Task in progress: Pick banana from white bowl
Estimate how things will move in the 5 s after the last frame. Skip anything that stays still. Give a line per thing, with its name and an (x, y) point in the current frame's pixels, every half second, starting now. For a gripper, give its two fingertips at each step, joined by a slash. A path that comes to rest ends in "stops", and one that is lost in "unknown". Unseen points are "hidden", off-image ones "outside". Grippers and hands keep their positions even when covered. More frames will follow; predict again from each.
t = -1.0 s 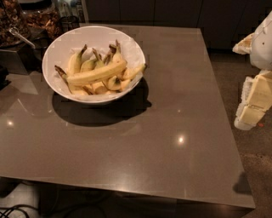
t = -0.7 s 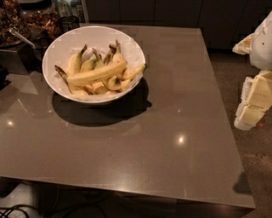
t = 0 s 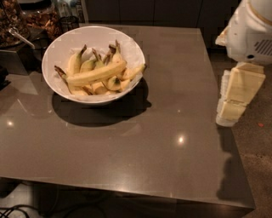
white robot gripper: (224, 124)/(217, 42) (204, 117)/(198, 36) (184, 111)/(180, 31) (164, 101)/(161, 24) (133, 89)/(131, 18) (122, 90)/(120, 23) (113, 82)/(112, 23) (101, 78)/(101, 26) (94, 82)/(93, 37) (95, 85)/(93, 43) (96, 89)/(94, 52)

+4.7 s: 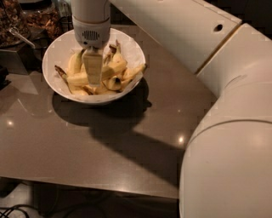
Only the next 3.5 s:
yellow banana: (94, 75) (94, 75) (95, 76) (97, 75) (99, 71) stops
white robot gripper: (95, 86)/(93, 45) (96, 90)/(94, 55) (97, 90)/(95, 65) (98, 86)/(97, 70) (99, 82)/(98, 66) (100, 83)/(99, 66) stops

